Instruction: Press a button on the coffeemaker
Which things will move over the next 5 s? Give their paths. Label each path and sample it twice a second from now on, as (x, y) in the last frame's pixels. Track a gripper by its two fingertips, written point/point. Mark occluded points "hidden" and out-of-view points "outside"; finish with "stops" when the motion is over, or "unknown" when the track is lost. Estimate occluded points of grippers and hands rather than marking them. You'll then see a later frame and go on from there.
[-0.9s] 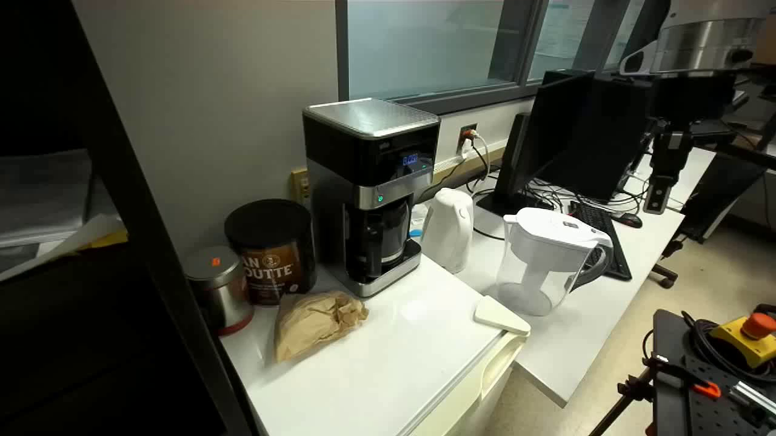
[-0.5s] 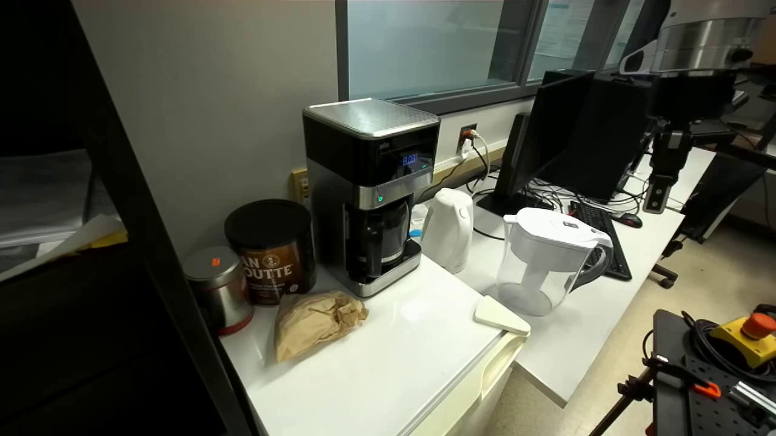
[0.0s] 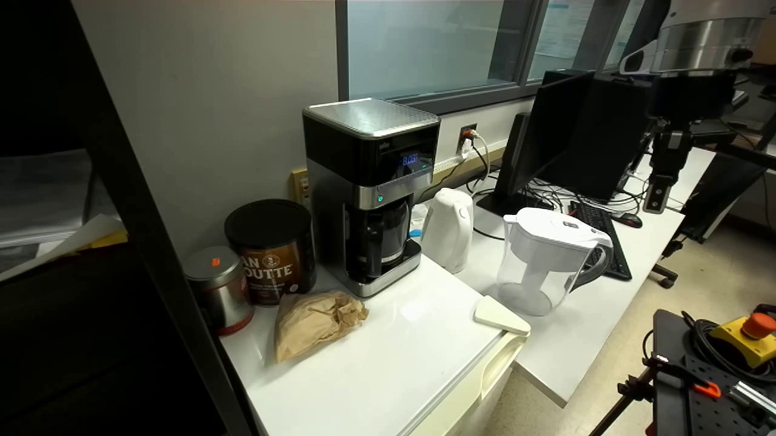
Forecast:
gripper: (655, 197)/(650, 213) (631, 192)/(624, 211) (581, 175)/(577, 203) (538, 178)/(538, 202) (505, 182)/(504, 187) (477, 170)/(477, 172) (449, 165)/(448, 166) (430, 173)/(429, 174) (426, 175)/(426, 177) (431, 186)/(431, 188) (457, 202)/(457, 203)

